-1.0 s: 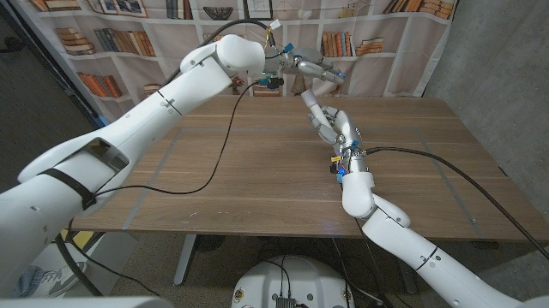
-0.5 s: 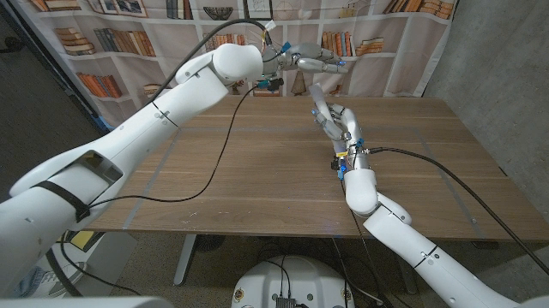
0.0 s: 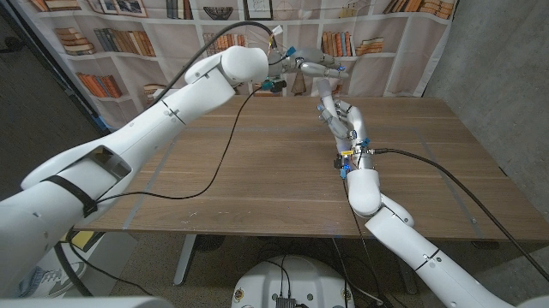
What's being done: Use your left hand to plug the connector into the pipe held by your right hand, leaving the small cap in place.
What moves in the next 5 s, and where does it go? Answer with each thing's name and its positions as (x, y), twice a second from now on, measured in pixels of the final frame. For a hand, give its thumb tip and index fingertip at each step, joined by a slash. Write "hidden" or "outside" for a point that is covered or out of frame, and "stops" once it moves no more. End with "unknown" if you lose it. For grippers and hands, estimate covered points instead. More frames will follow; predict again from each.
left robot hand: (348, 76)/(344, 68) (354, 78)/(350, 70) (357, 77)/(352, 69) (357, 80)/(353, 72) (358, 82)/(354, 75) (360, 79)/(356, 73) (361, 75)/(356, 70) (363, 78)/(356, 72) (361, 68)/(356, 62) (350, 54)/(343, 47) (329, 49)/(322, 42)
right robot hand: (320, 107)/(333, 104) (320, 104)/(333, 100) (318, 104)/(332, 101) (317, 104)/(331, 100) (317, 102)/(330, 99) (316, 98)/(330, 95) (316, 96)/(330, 92) (317, 95)/(331, 92) (317, 95)/(331, 92) (316, 98)/(330, 95) (318, 102)/(332, 98)

